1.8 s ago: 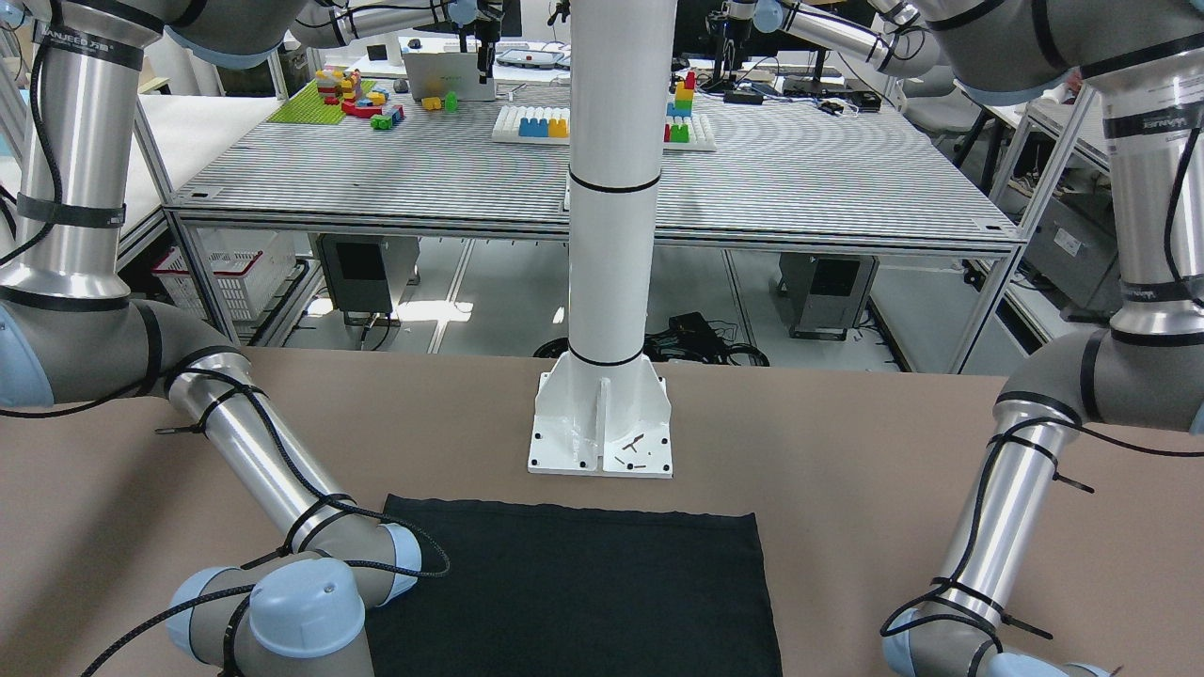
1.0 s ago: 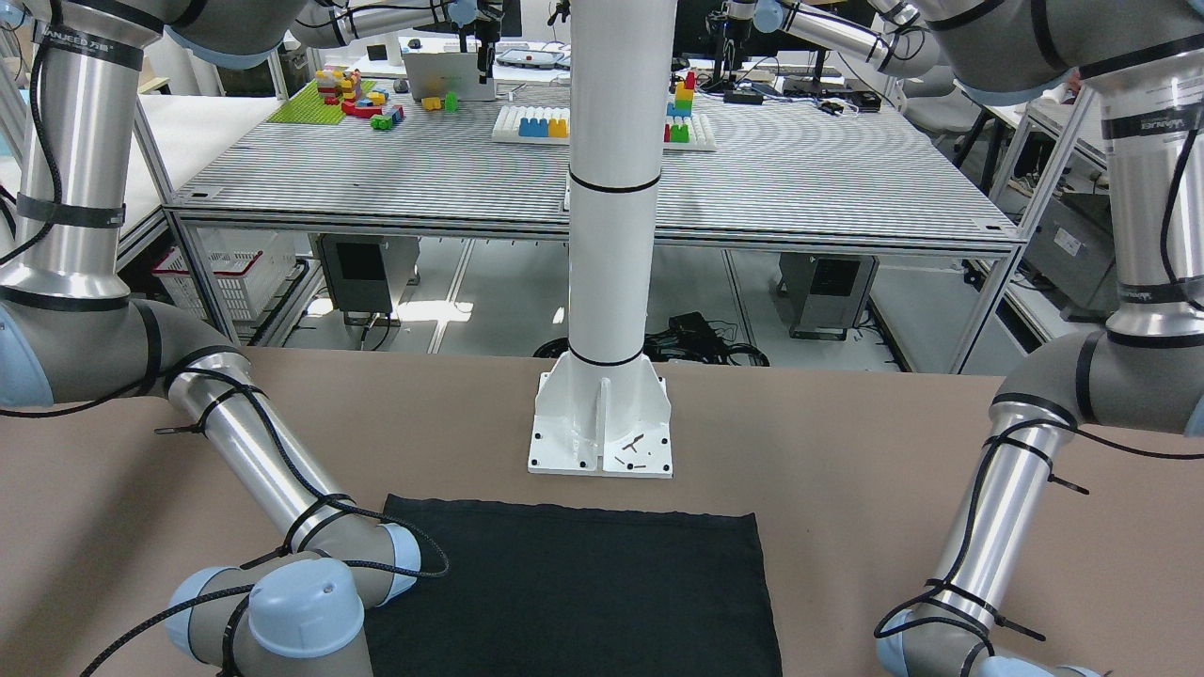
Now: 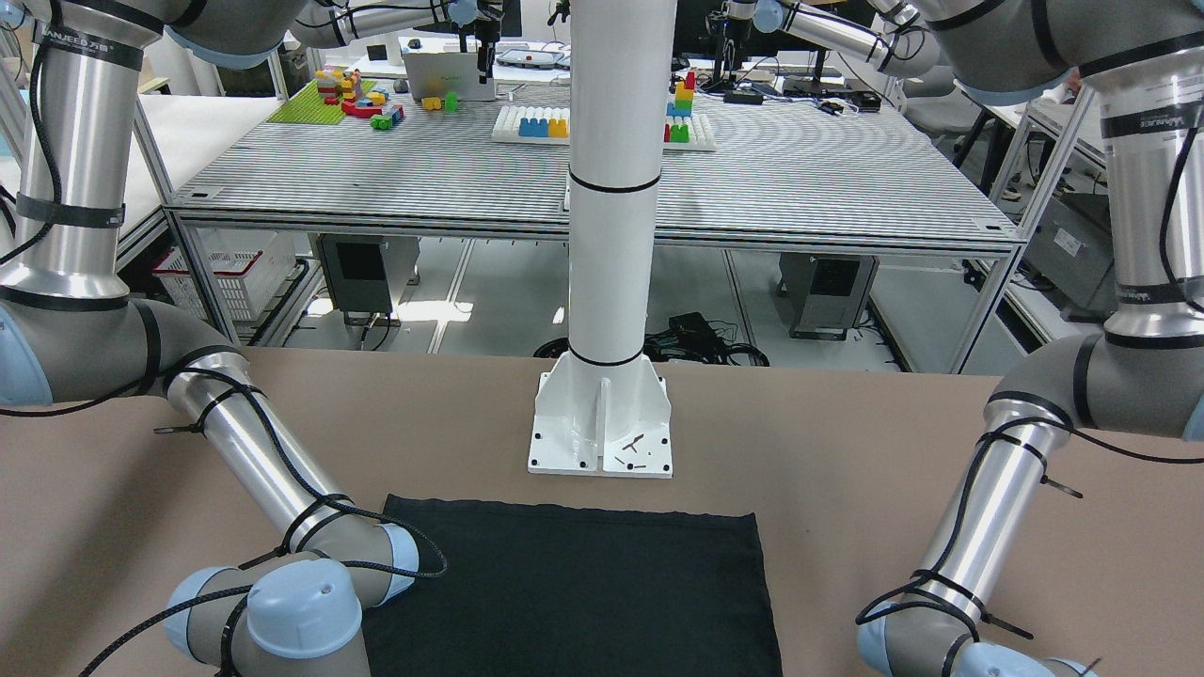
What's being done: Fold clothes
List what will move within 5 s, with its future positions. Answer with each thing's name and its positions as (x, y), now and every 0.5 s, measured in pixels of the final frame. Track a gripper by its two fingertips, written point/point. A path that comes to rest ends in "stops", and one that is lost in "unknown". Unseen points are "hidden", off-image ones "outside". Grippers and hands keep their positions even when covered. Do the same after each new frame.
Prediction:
left gripper: outside outside outside outside outside outside outside outside (364, 637)/(309, 651) (382, 574)/(331, 587) (399, 511)/(352, 525)

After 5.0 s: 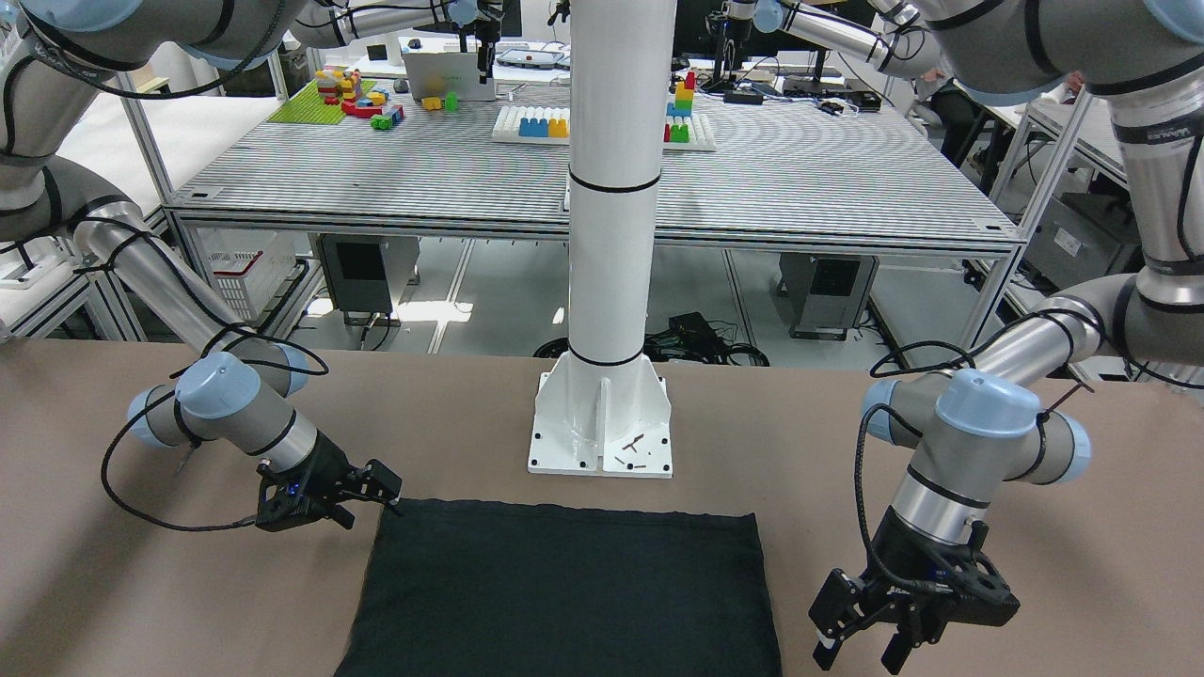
left gripper: (399, 512)/(352, 525) (417, 504)/(370, 515) (413, 503)/(385, 510) (409, 502)/(399, 506) (411, 504)/(403, 507) (410, 506)/(402, 510) (408, 509)/(400, 512) (407, 510)/(399, 514) (406, 512)/(399, 515) (406, 507)/(399, 511) (406, 483)/(399, 488)
right gripper: (822, 666)/(892, 671) (824, 656)/(893, 662) (821, 648)/(889, 656) (812, 633)/(879, 643) (770, 578)/(832, 590) (745, 531)/(798, 543) (733, 513)/(780, 523) (729, 520)/(771, 526) (730, 522)/(760, 525) (738, 511)/(745, 513) (728, 479)/(736, 481)

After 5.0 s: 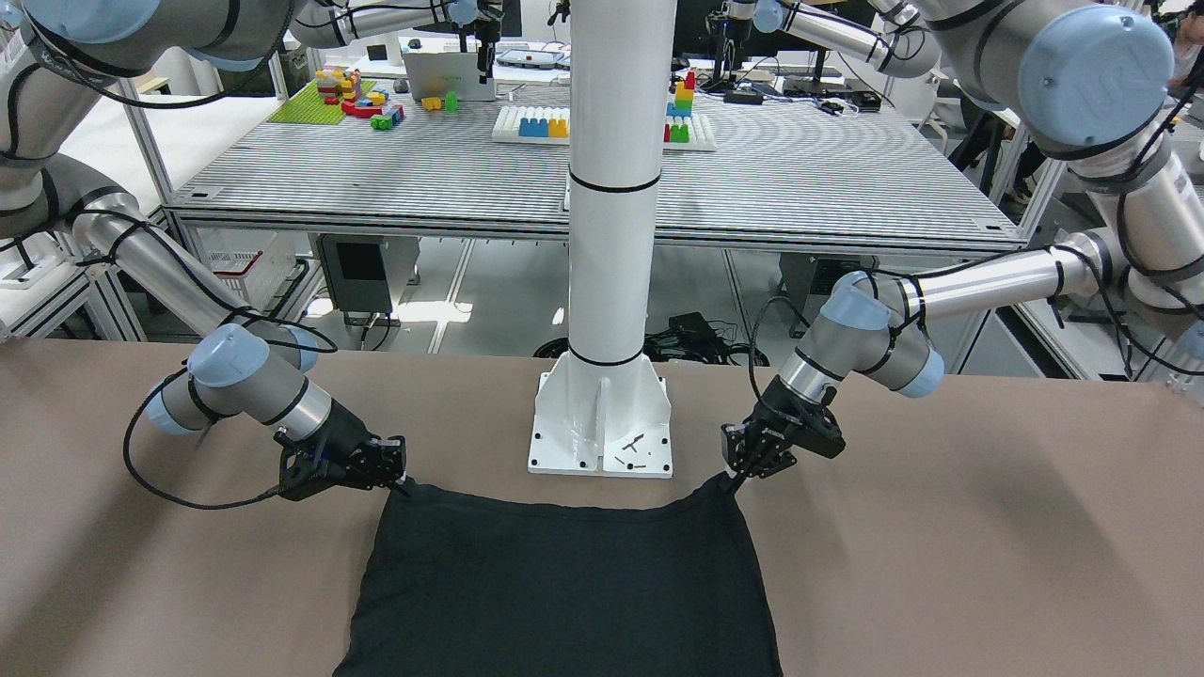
black T-shirt: (563, 590) (560, 550) (557, 516) (557, 545) (557, 573) (555, 596) (553, 616) (551, 634) stops
left gripper: (406, 483)/(399, 489) (404, 406)/(398, 411) (400, 343)/(395, 347) (378, 410)/(372, 414) (356, 476)/(349, 481) outside outside outside outside outside outside
right gripper: (728, 480)/(736, 481) (729, 412)/(735, 416) (731, 357)/(735, 363) (748, 412)/(753, 418) (765, 468)/(770, 473) outside outside outside outside outside outside

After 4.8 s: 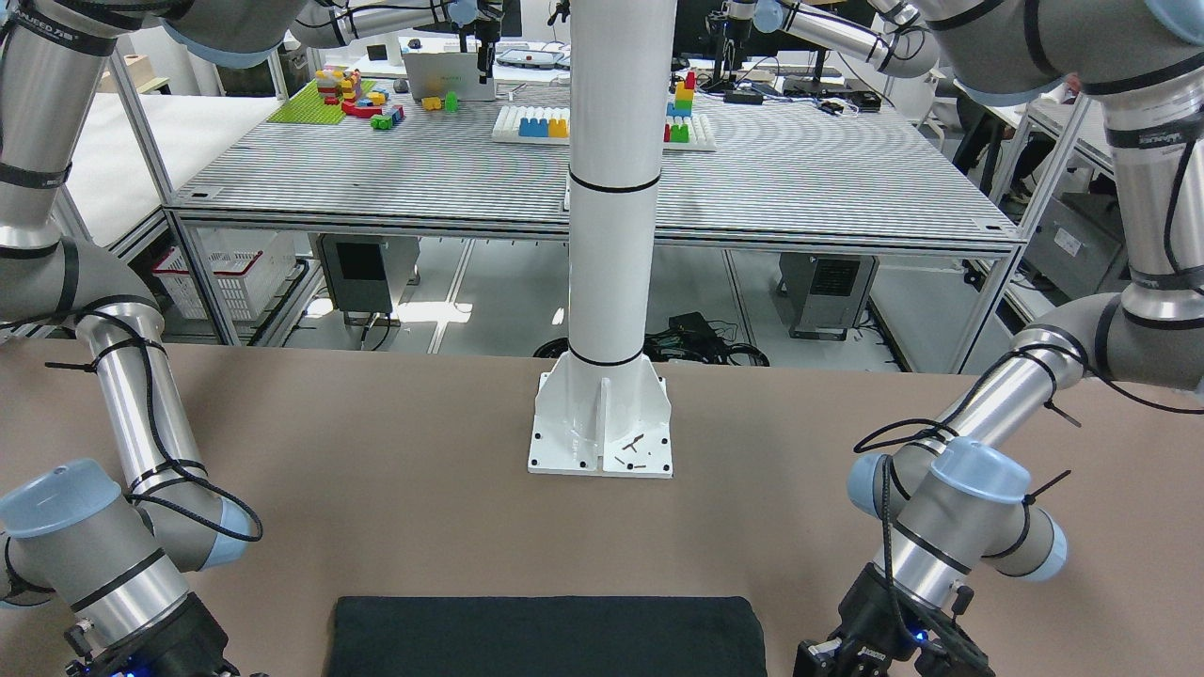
black T-shirt: (546, 638) (546, 638) (546, 638) (546, 638) (547, 638) (552, 636) (557, 621) (559, 602) (561, 590) stops
left gripper: outside outside outside (359, 622)/(331, 628) (374, 606)/(357, 610) (397, 580)/(389, 583) (453, 526)/(441, 532) (516, 466)/(499, 475) (541, 448)/(515, 460) (505, 499)/(464, 511) (469, 550)/(413, 562)

